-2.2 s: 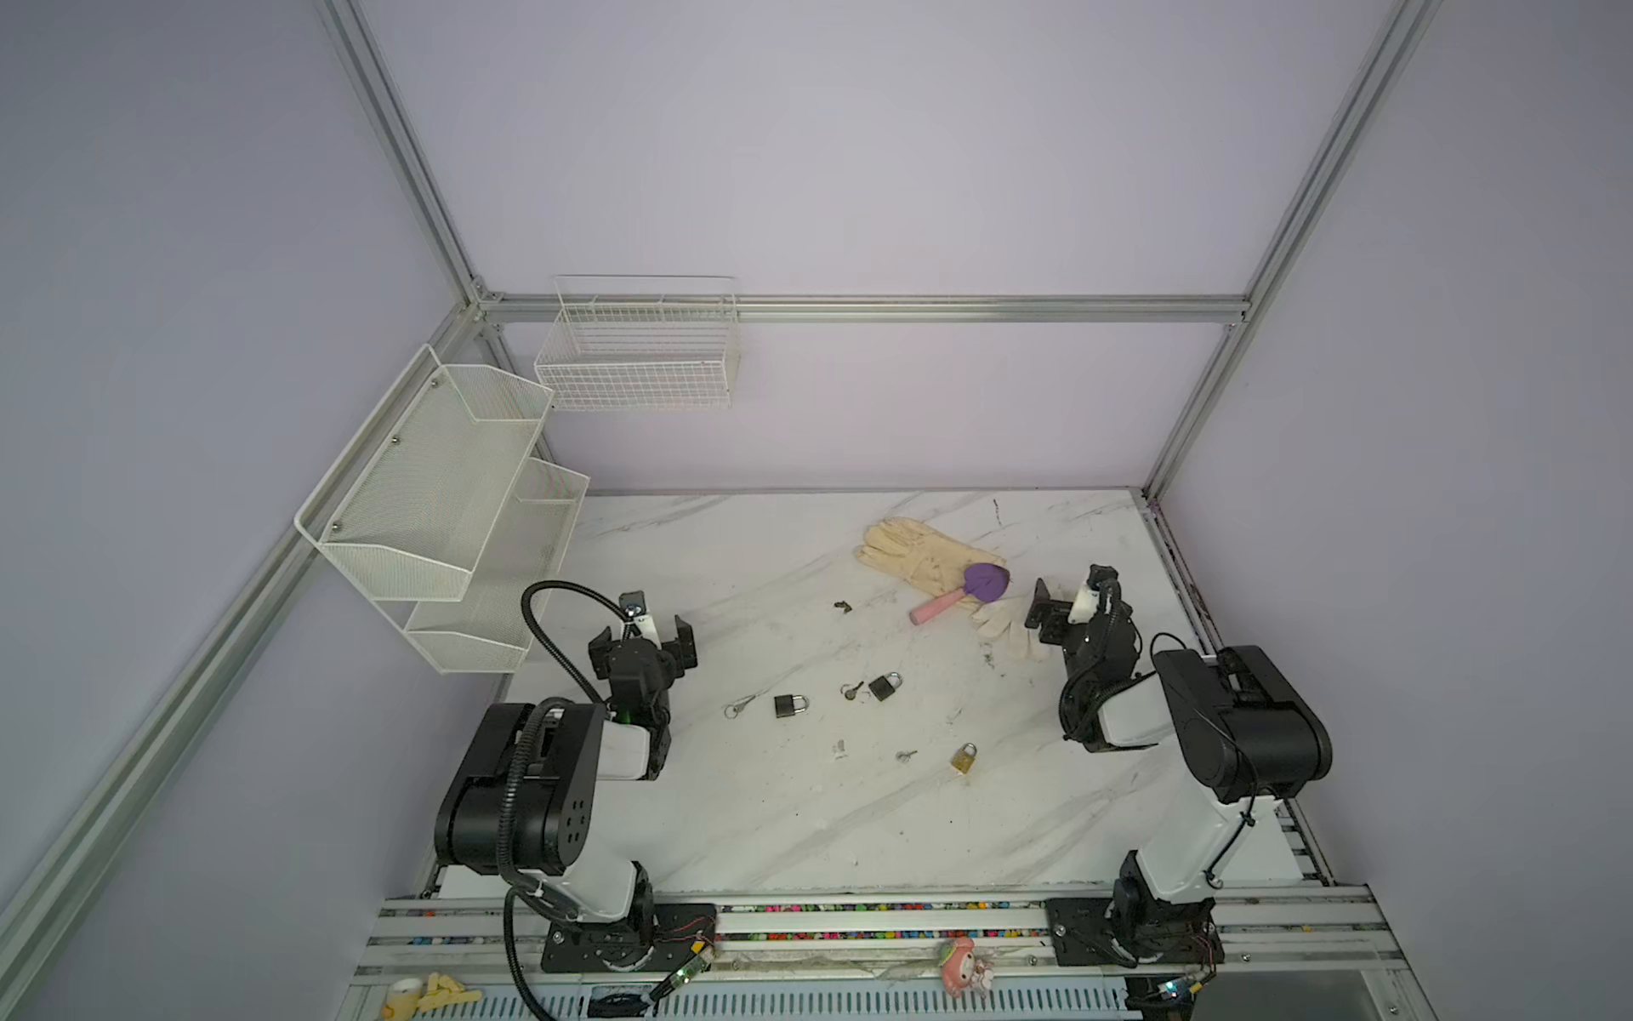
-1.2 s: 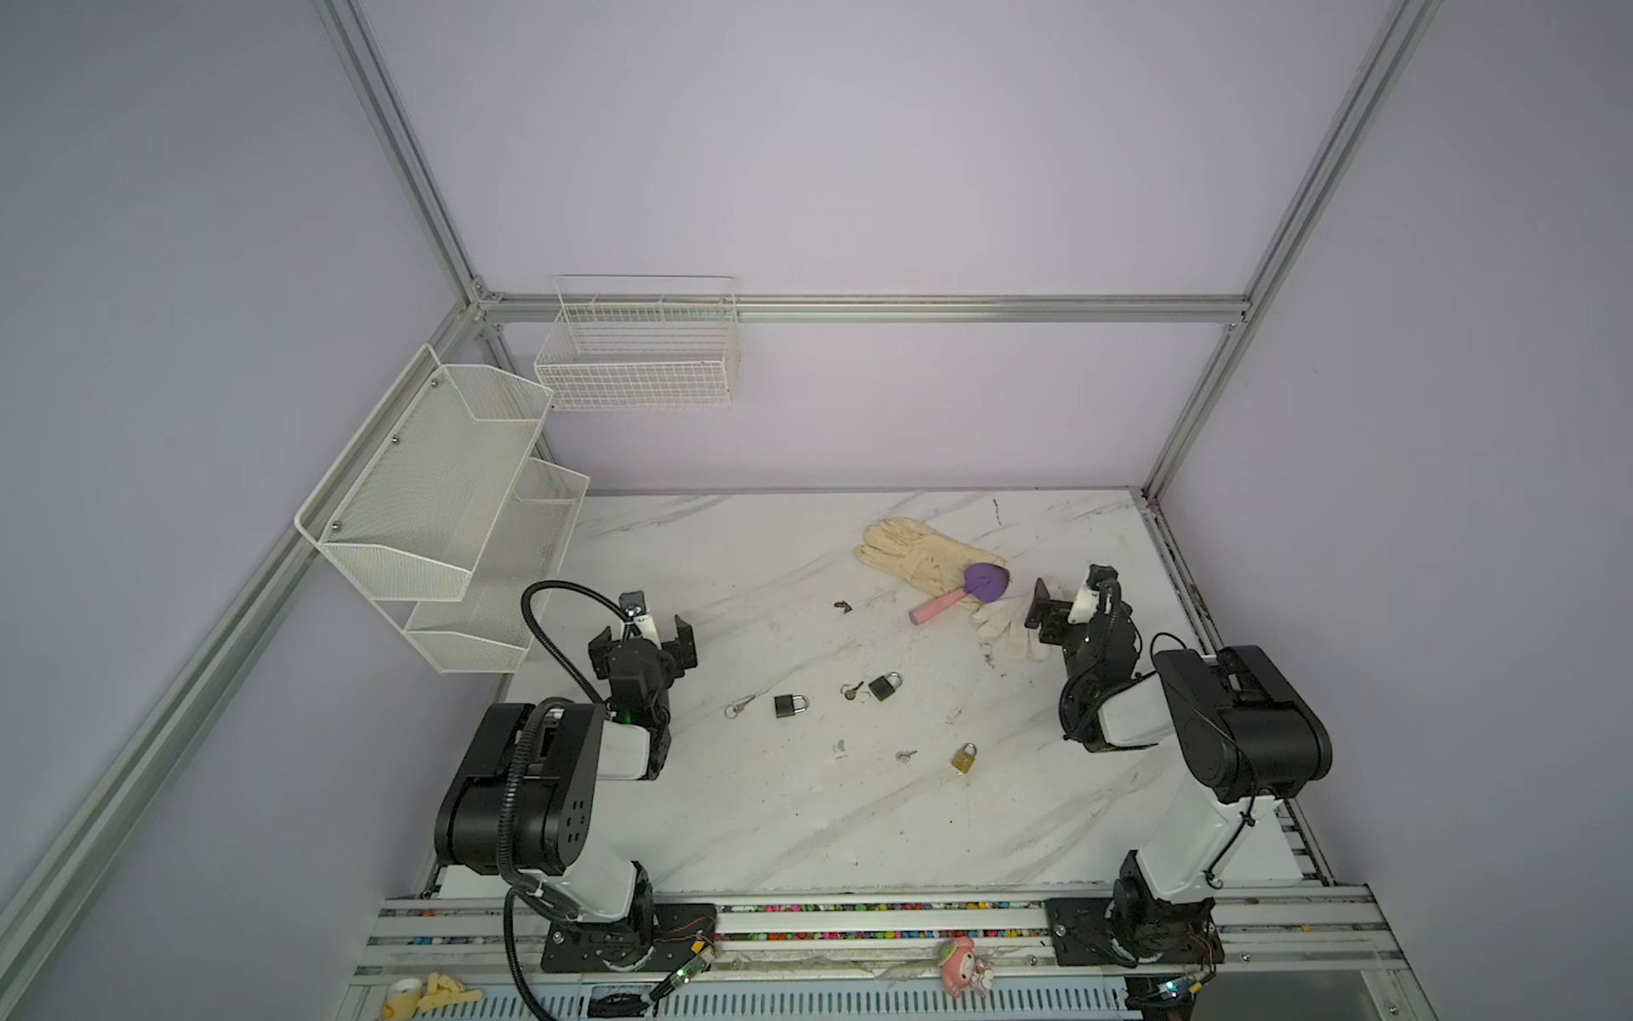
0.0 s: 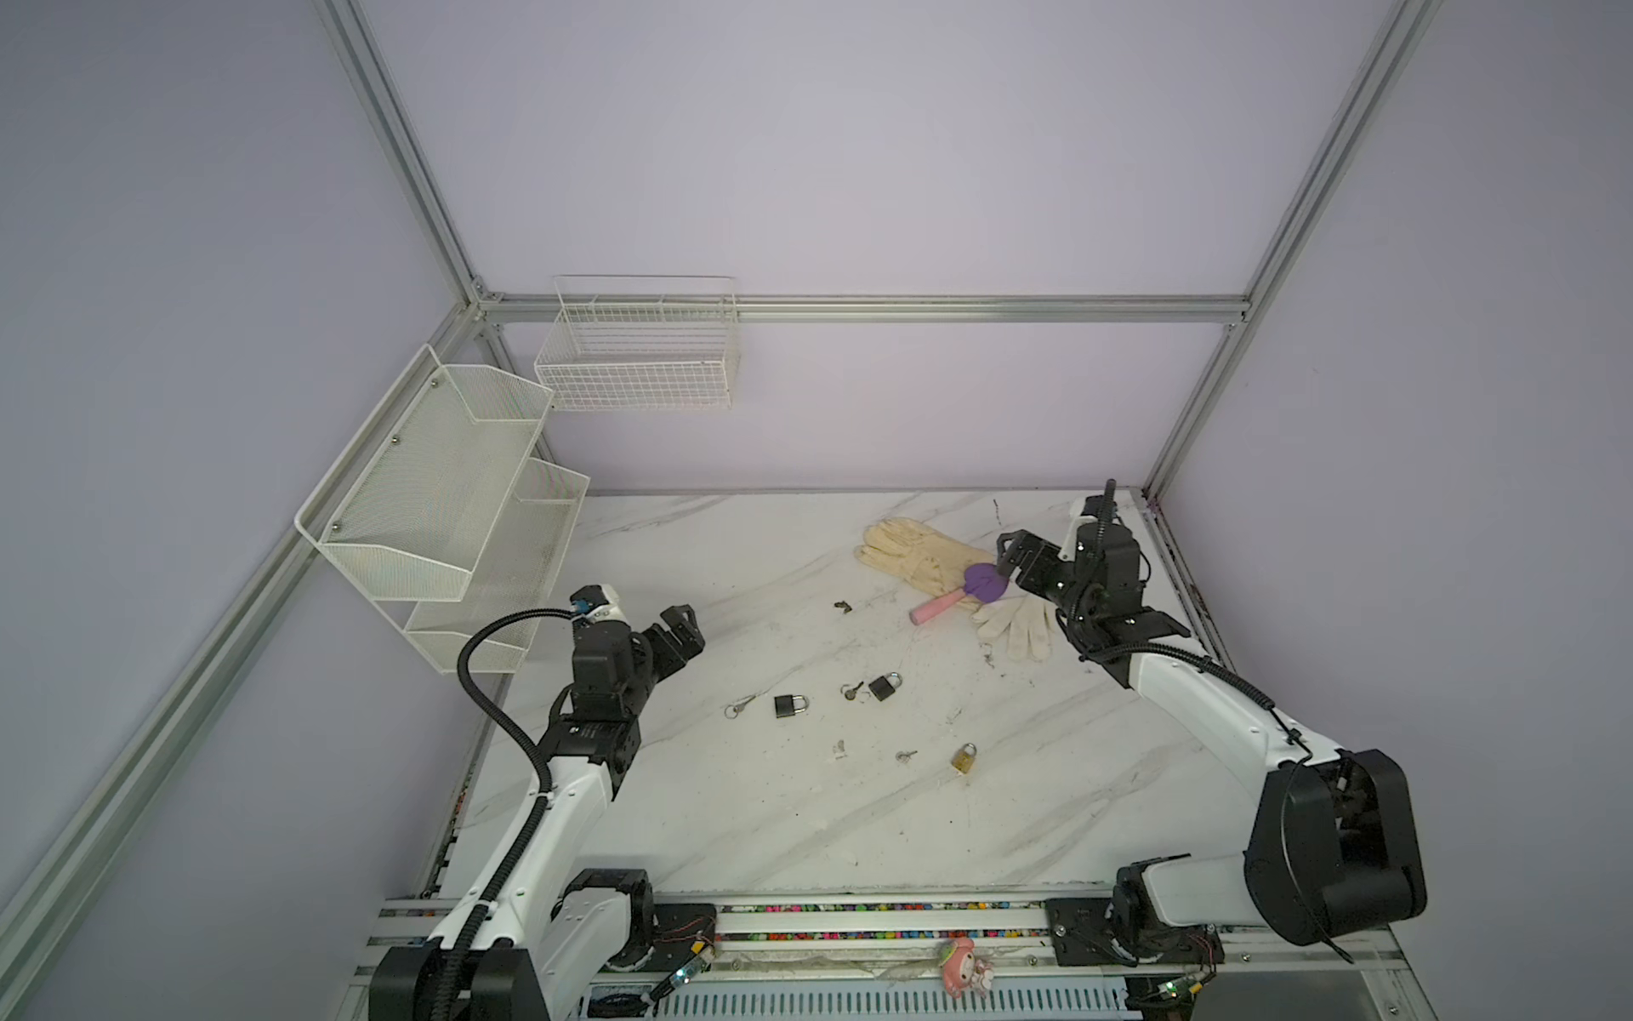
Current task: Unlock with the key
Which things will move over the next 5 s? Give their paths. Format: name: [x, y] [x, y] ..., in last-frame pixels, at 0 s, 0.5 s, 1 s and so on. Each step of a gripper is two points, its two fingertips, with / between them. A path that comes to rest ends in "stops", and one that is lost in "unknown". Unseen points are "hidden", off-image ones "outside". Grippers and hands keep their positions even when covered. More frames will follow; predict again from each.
small silver key: [906, 756] [906, 756] hidden hidden hidden hidden hidden hidden hidden [873, 733] [859, 711]
robot's left gripper: [639, 642]/[690, 609] [733, 671]/[783, 648] [761, 694]/[812, 671] [767, 707]/[821, 686] [767, 710]/[820, 688] [765, 709]/[819, 686] [765, 709]/[819, 686] [765, 709]/[819, 686] [765, 708]/[818, 683] [764, 709]/[815, 685] [785, 675]/[820, 679]
robot's right gripper: [996, 541]/[1046, 562] [882, 656]/[931, 655] [884, 745]/[917, 738] [887, 753]/[911, 746] [890, 757]/[905, 751] [891, 758]/[902, 753] [892, 759]/[900, 756] [892, 759]/[897, 757] [890, 757]/[891, 756] [884, 735]/[885, 734] [862, 701]/[863, 701]

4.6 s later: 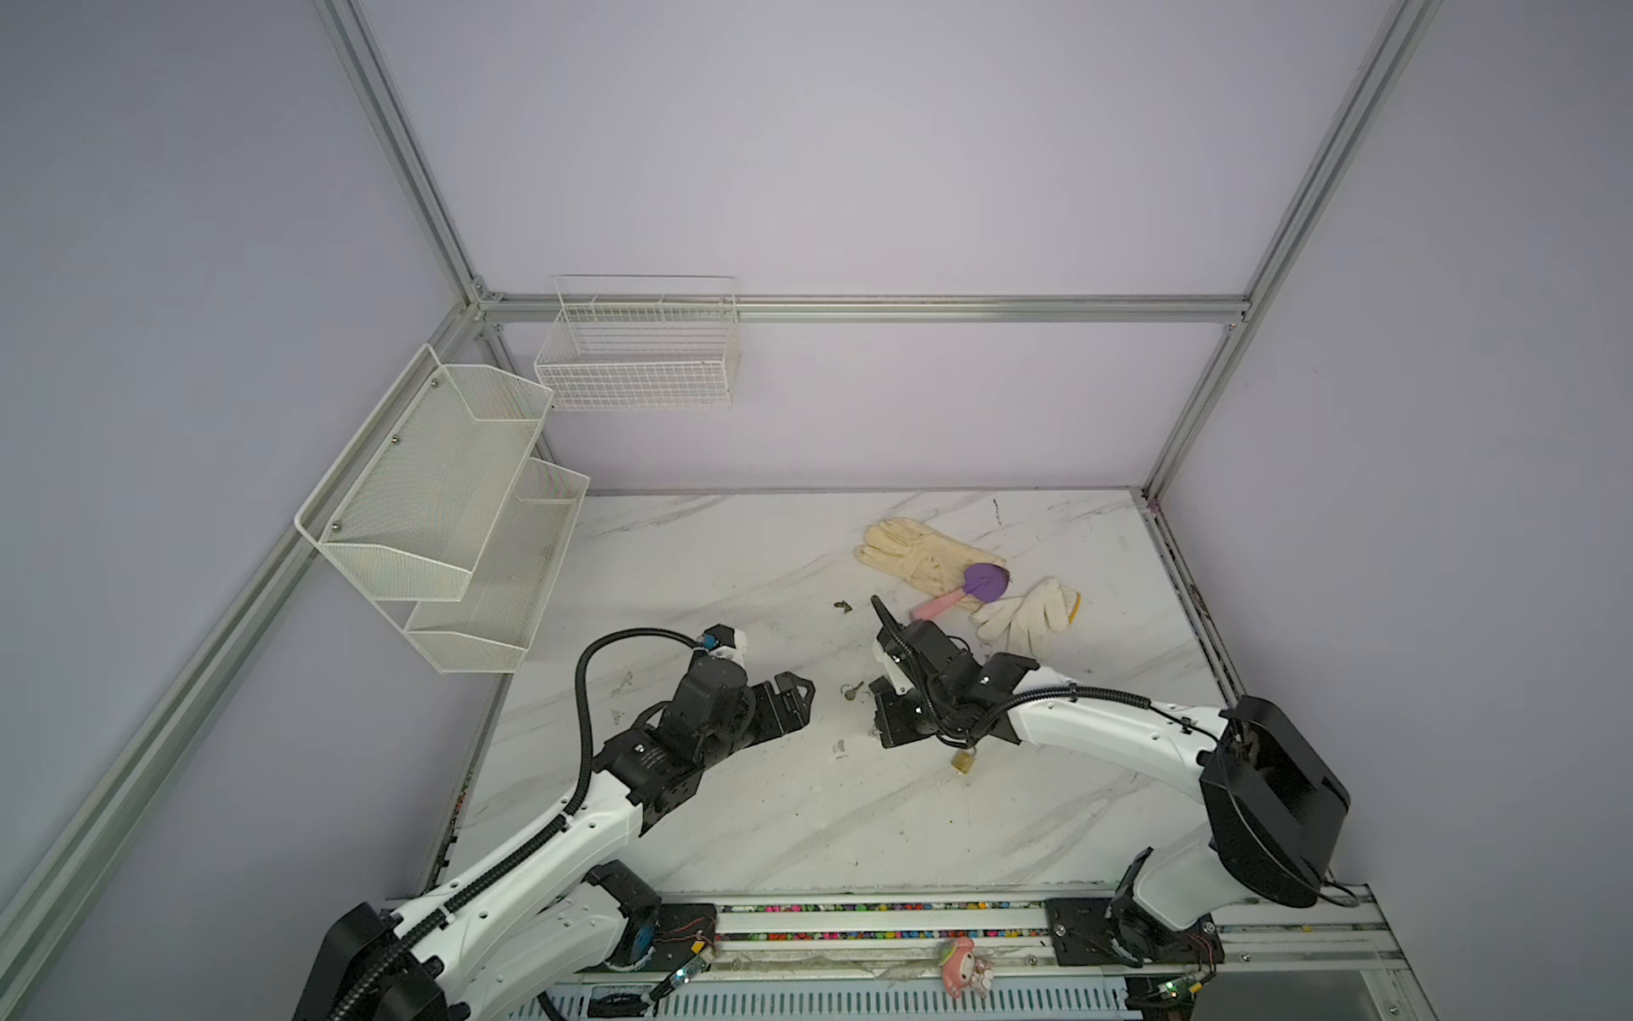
small silver key: [873, 733] [855, 702] [862, 661] [860, 656] [860, 654] [860, 653] [862, 651] [865, 647] [869, 643] [875, 641] [880, 630]
robot's left gripper: [761, 704]/[811, 687] [797, 662]/[829, 673] [819, 655]/[847, 678] [840, 667]/[861, 688] [853, 644]/[868, 659] [863, 650]/[868, 656] [865, 648]/[870, 654] [856, 638]/[872, 653] [847, 614]/[873, 638] [854, 617]/[878, 641] [865, 618]/[881, 634]
robot's right gripper: [877, 724]/[878, 723] [861, 691]/[862, 691] [867, 652]/[869, 652] [866, 649]/[868, 649] [866, 649]/[868, 649] [868, 647]/[869, 647] [870, 644]/[871, 644] [872, 639]/[874, 639] [873, 630]/[874, 630] [875, 617]/[877, 617] [882, 609]/[883, 609]

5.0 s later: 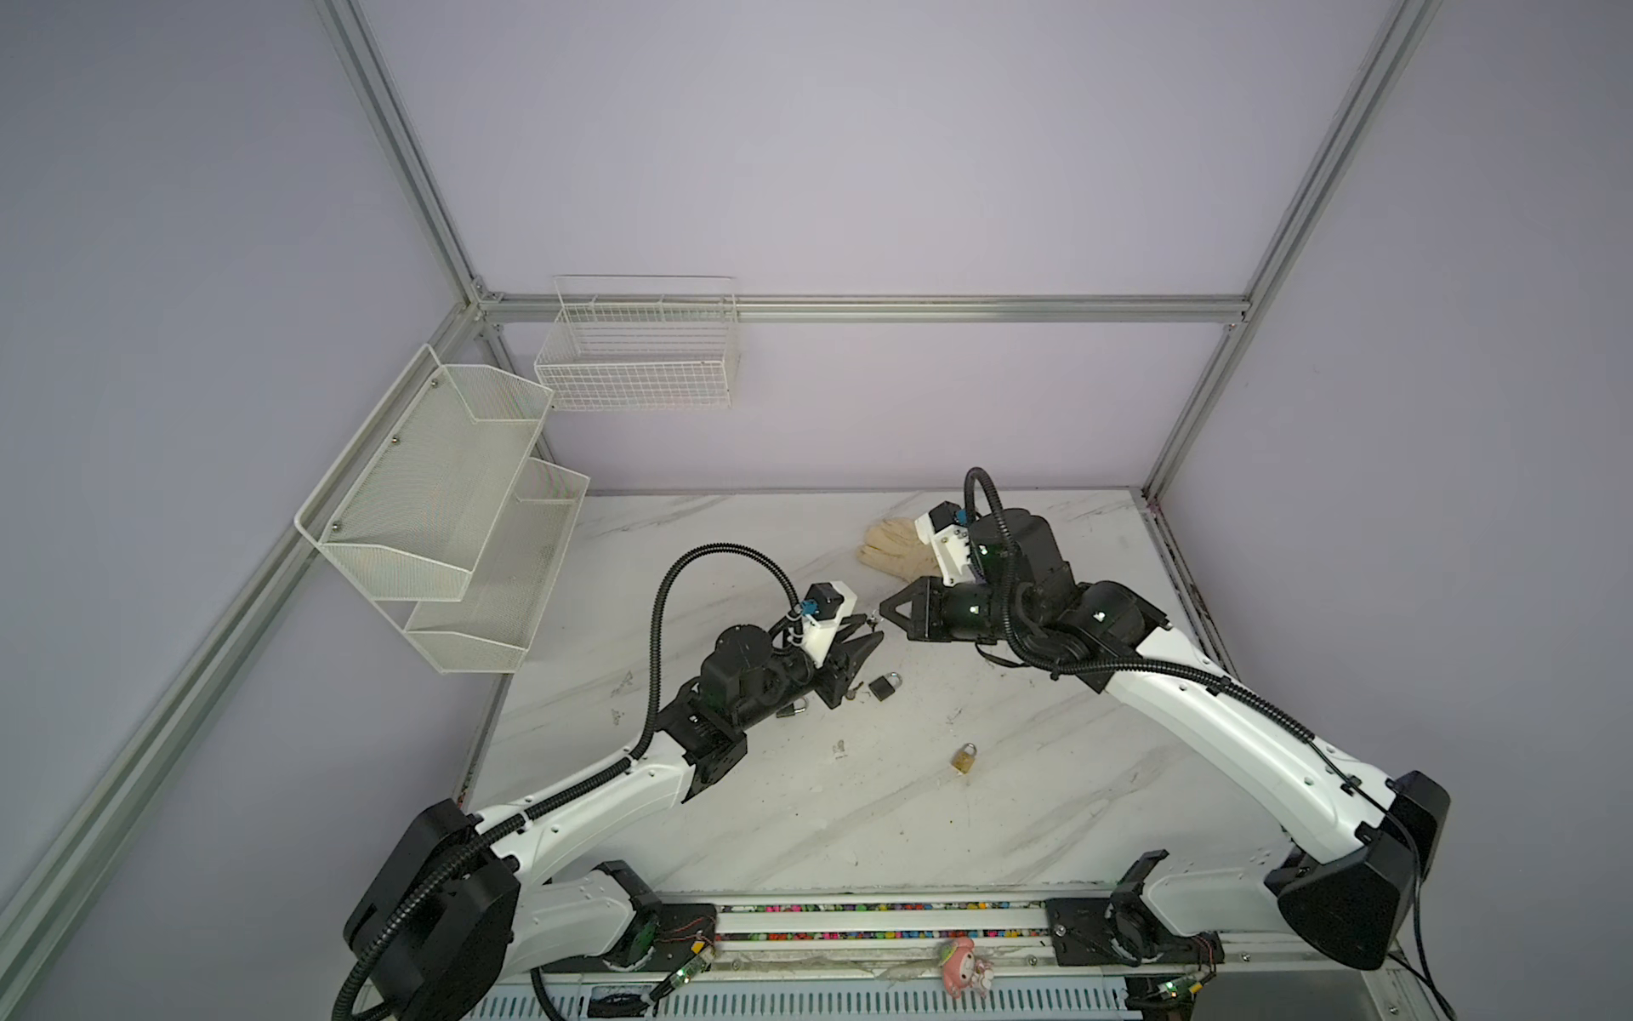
small silver key: [880, 630] [880, 625] [880, 623] hidden hidden hidden hidden hidden [883, 595] stops
robot's left gripper: [865, 618]/[881, 634] [876, 621]/[881, 626] [877, 620]/[878, 622] [865, 613]/[866, 615] [868, 609]/[869, 611] [870, 610]/[871, 612] [872, 605]/[873, 607] [874, 593]/[876, 595] [863, 575]/[875, 594] [837, 555]/[872, 593] [809, 559]/[841, 566]

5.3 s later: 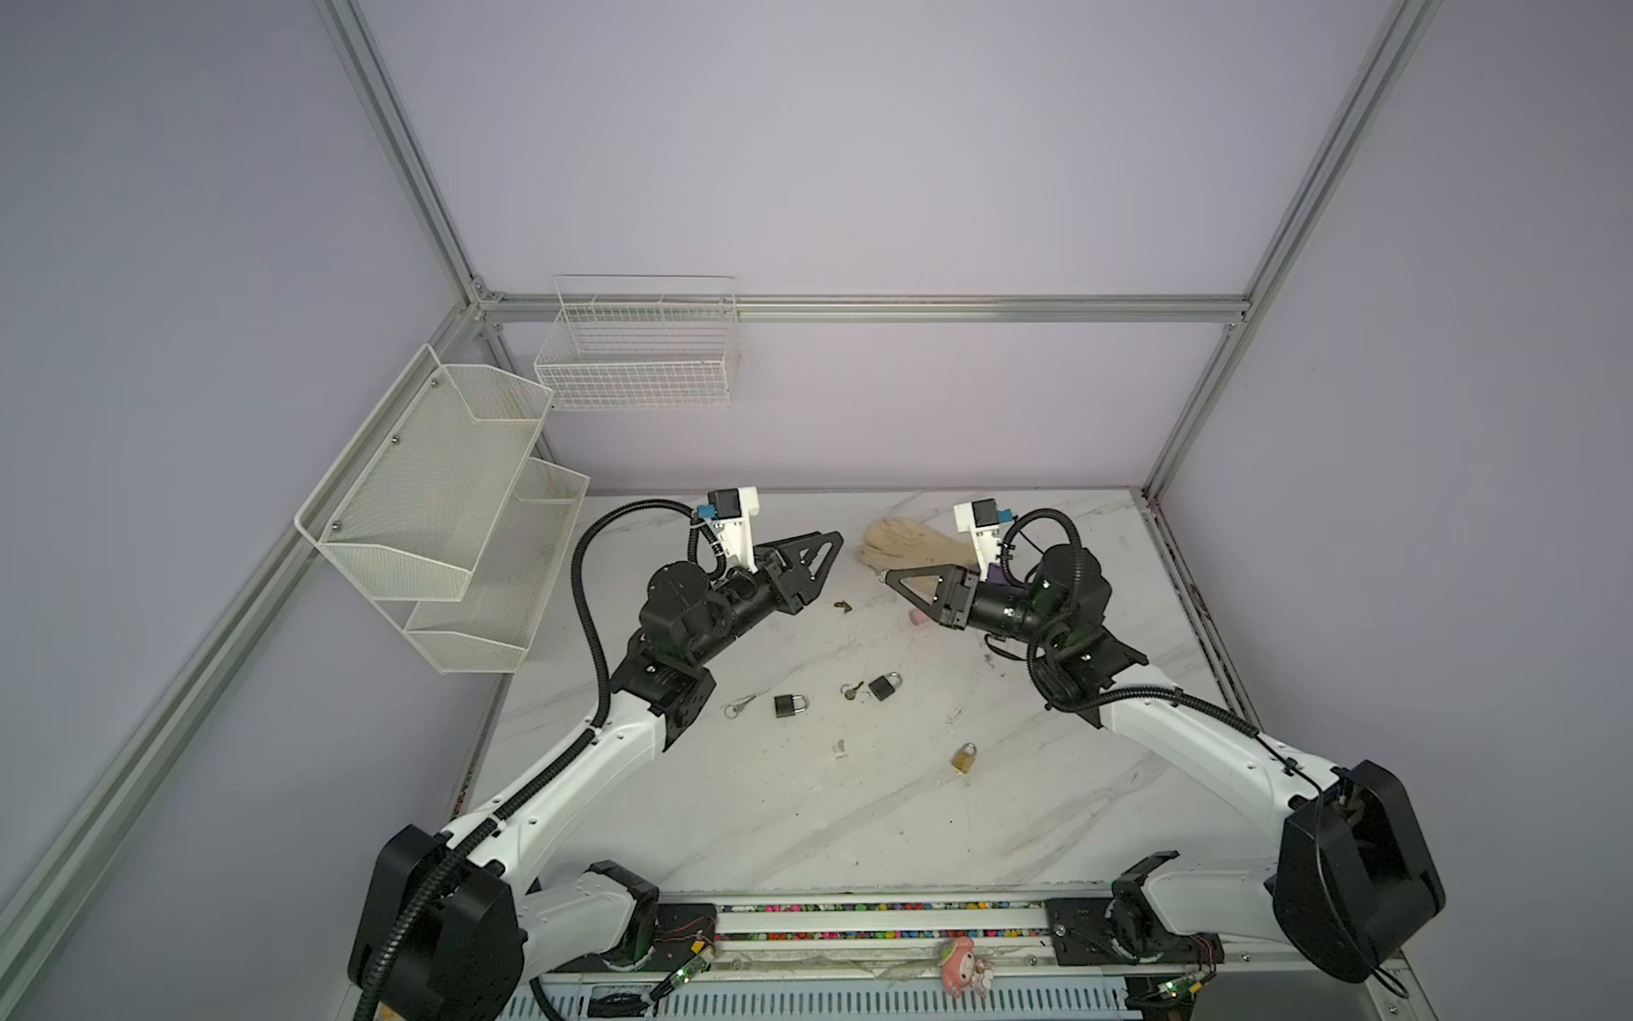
small silver key: [883, 579] [876, 570] [866, 572] [864, 573] [866, 571] [866, 571] [875, 578] [914, 588] [952, 598] [975, 612] [985, 622]
robot's left gripper: [822, 538]/[840, 537] [859, 547]/[867, 547] [863, 550]/[867, 550] [862, 553]/[863, 553] [865, 550]/[866, 551] [872, 550]/[873, 550] [872, 550]/[873, 551] [868, 549]/[870, 550] [841, 556]/[869, 560] [898, 722]/[937, 730] [949, 736]/[985, 753]
robot's right gripper: [889, 579]/[889, 579] [883, 571]/[883, 571] [872, 575]/[872, 575] [870, 576]/[871, 576] [879, 571]/[882, 568] [871, 577]/[871, 574] [864, 581]/[864, 580] [867, 579]/[867, 579] [942, 576]/[943, 576] [982, 620]/[984, 621] [994, 627]/[996, 629]

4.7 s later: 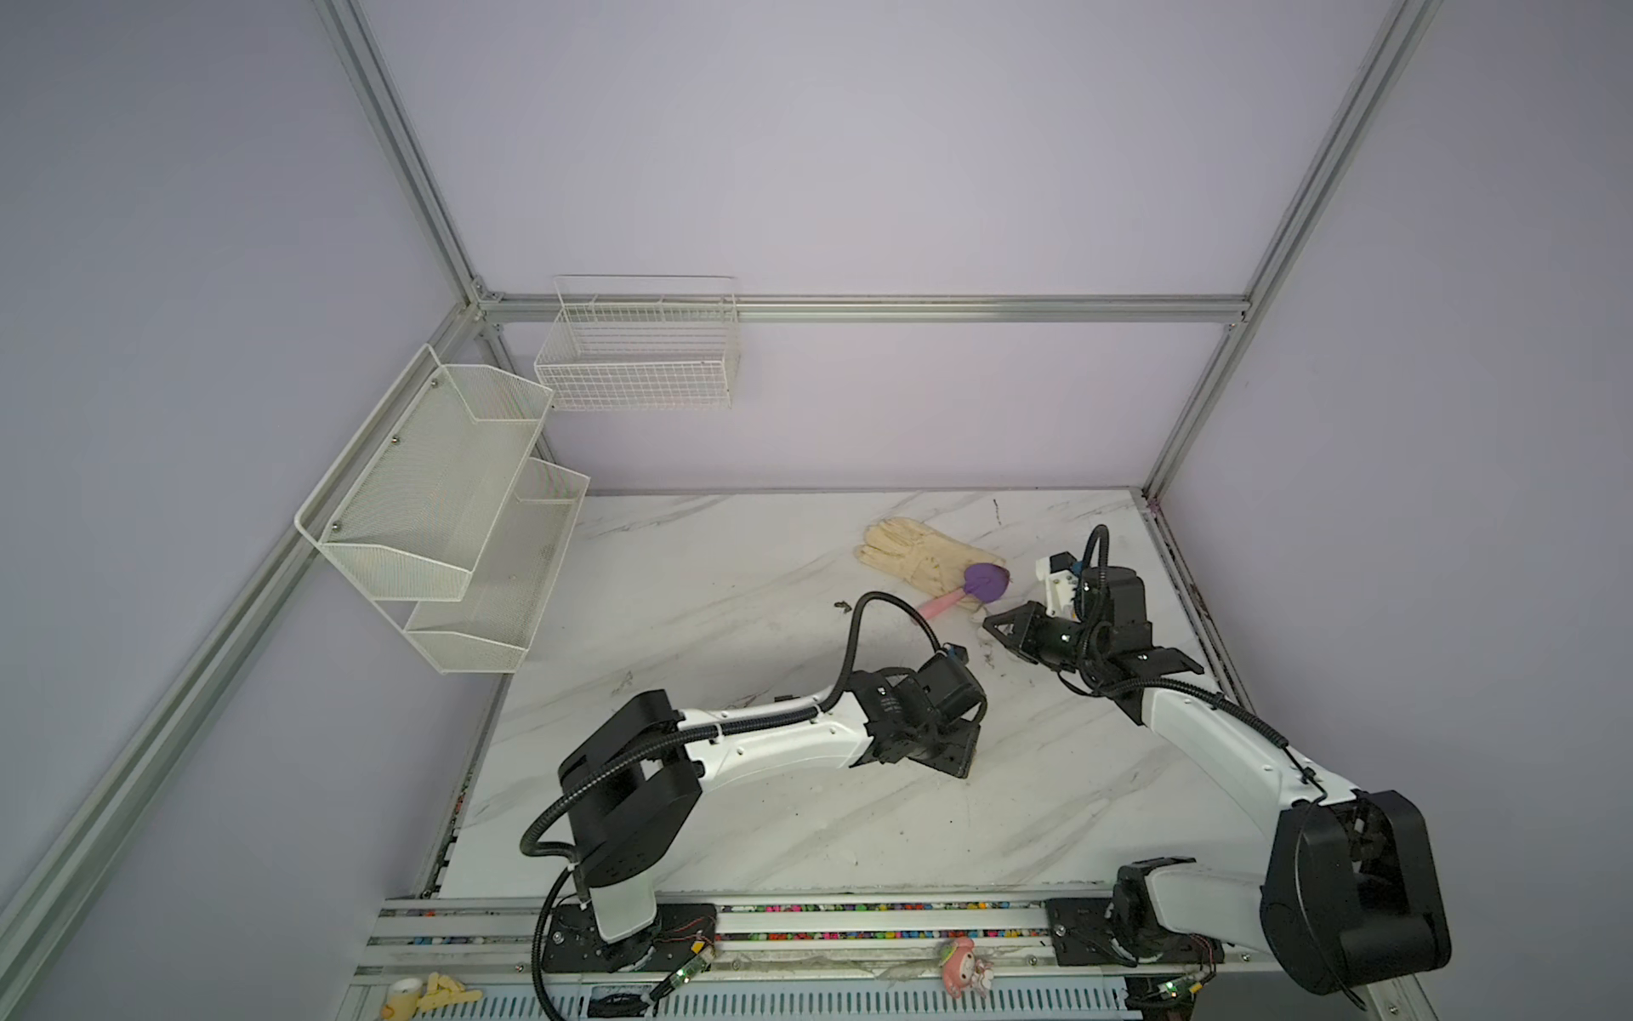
small silver key: [980, 620] [990, 623] [990, 623] [987, 616] [983, 609] [929, 624] [873, 636] [837, 653] hidden hidden hidden
robot's left gripper: [932, 734]/[973, 749] [949, 746]/[980, 764] [954, 753]/[976, 768] [957, 757]/[970, 765] [958, 720]/[973, 724] [875, 640]/[890, 635] [809, 641]/[820, 630] stops
robot's right gripper: [987, 623]/[989, 624] [997, 627]/[999, 628] [996, 627]/[997, 628] [993, 625]/[994, 626] [993, 616]/[995, 617] [936, 627]/[939, 627] [878, 652]/[880, 652] [833, 672]/[835, 671] stops

